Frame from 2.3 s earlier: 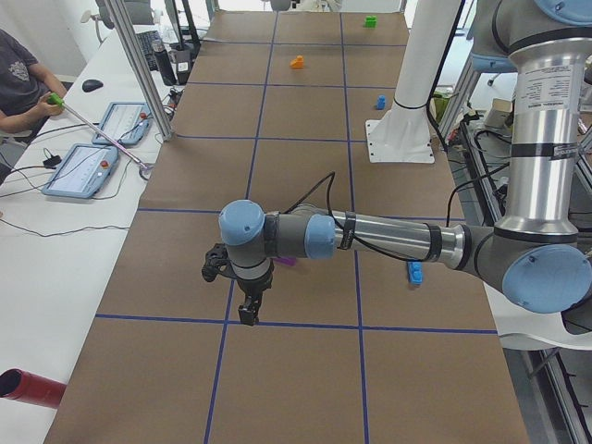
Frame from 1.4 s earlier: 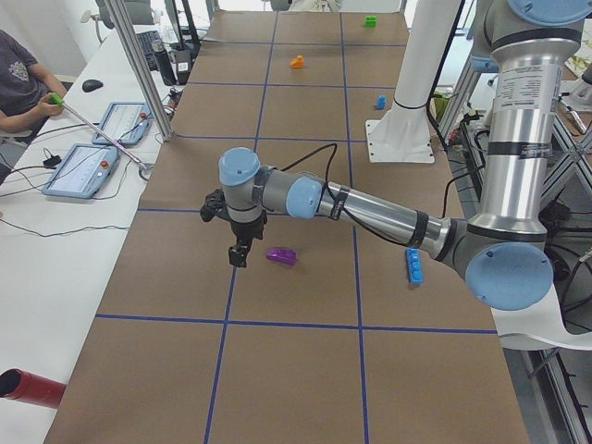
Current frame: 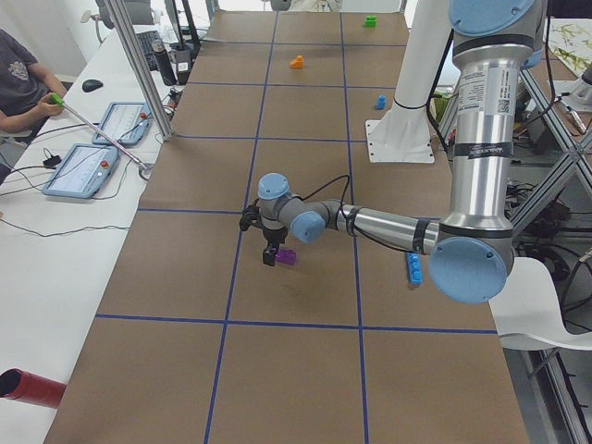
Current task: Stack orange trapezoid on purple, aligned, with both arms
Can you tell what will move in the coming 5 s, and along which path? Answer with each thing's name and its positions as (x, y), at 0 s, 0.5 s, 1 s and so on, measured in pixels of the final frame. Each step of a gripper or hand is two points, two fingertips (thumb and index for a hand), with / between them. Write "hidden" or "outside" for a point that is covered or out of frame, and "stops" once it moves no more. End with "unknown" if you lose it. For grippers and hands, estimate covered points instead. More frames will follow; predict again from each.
purple trapezoid block: (281, 256) (281, 256) (280, 233) (279, 208) (274, 159) (273, 137) (277, 135) stops
robot's left gripper: (272, 264)/(281, 244) (278, 264)/(287, 245) (284, 261)/(289, 250) (286, 226)/(290, 219) (273, 159)/(276, 152) (277, 126)/(278, 120) (278, 131)/(278, 126) (284, 137)/(285, 132) (279, 138)/(282, 128) (268, 130)/(272, 117) (254, 116)/(259, 102)
robot's right gripper: (285, 3)/outside (285, 2)/outside (285, 3)/outside (285, 2)/outside (285, 3)/outside (285, 2)/outside (284, 3)/outside (284, 5)/(285, 0) (283, 7)/(285, 2) (281, 15)/(283, 9) (286, 43)/(288, 35)

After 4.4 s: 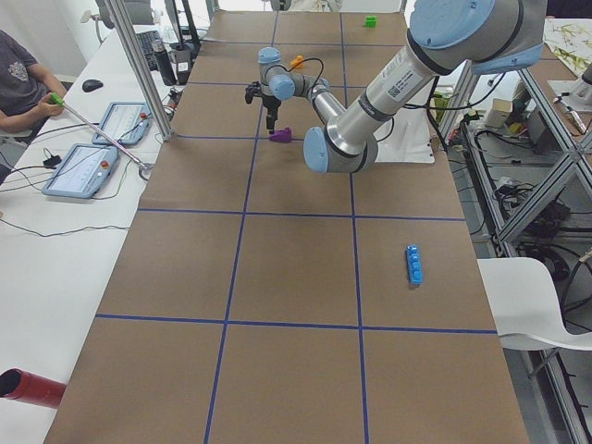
orange trapezoid block: (297, 62) hidden hidden hidden hidden hidden hidden hidden (282, 85) hidden hidden
robot's left gripper: (272, 134)/(276, 121) (257, 118)/(261, 104) (251, 117)/(258, 103) (251, 122)/(259, 109) (252, 124)/(259, 110) (253, 126)/(260, 111) (255, 127)/(262, 112) (252, 135)/(260, 120) (247, 160)/(257, 144) (236, 202)/(250, 183) (235, 213)/(250, 193)
robot's right gripper: (282, 11)/(284, 5) (284, 36)/(286, 28) (292, 59)/(293, 51) (296, 67)/(296, 59) (297, 67)/(298, 59) (299, 66)/(300, 60) (300, 65)/(300, 61) (291, 64)/(291, 60) (282, 72)/(283, 68) (288, 102)/(290, 97) (284, 122)/(286, 117)

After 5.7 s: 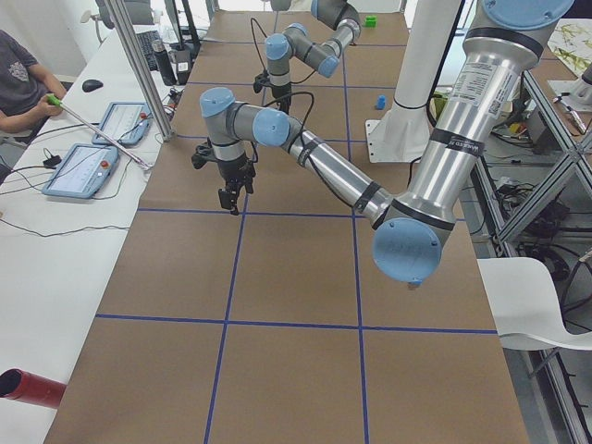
human hand on the right: (56, 94)/(61, 100) (56, 94)/(61, 100) (56, 94)/(61, 100) (56, 94)/(61, 100) (56, 94)/(61, 100) (56, 95)/(60, 100) (56, 95)/(60, 101) (51, 90)/(54, 95) (22, 61)/(23, 59) (1, 39)/(0, 32) (1, 39)/(0, 32)
robot's left gripper: (236, 214)/(250, 194) (236, 214)/(250, 194) (236, 214)/(250, 194) (236, 214)/(250, 194) (236, 214)/(250, 194) (236, 213)/(250, 193) (236, 213)/(250, 193) (235, 211)/(249, 192) (233, 209)/(247, 190) (227, 220)/(243, 198) (229, 259)/(247, 233)
robot's right gripper: (285, 124)/(287, 119) (286, 125)/(289, 120) (287, 126)/(289, 121) (288, 126)/(290, 121) (285, 129)/(286, 124) (283, 130)/(285, 125) (283, 131)/(285, 126) (281, 131)/(284, 123) (273, 120)/(279, 107) (262, 68)/(267, 57) (268, 20)/(269, 11)

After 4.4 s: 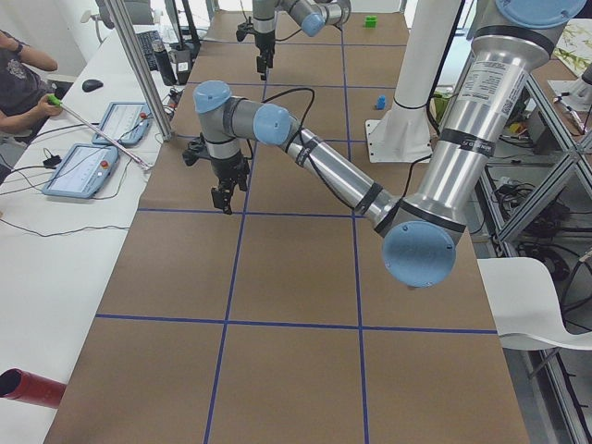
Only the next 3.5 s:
human hand on the right: (1, 39)/(0, 32) (1, 39)/(0, 32) (1, 38)/(0, 31) (9, 44)/(8, 39) (38, 75)/(40, 76) (56, 94)/(61, 100) stops
robot's left gripper: (229, 213)/(243, 192) (226, 249)/(244, 225) (245, 286)/(261, 256) (254, 321)/(268, 289) (257, 328)/(271, 295) (263, 331)/(276, 298) stops
robot's right gripper: (264, 82)/(270, 70) (264, 30)/(266, 21) (279, 6)/outside (287, 3)/outside (295, 8)/(296, 1) stops

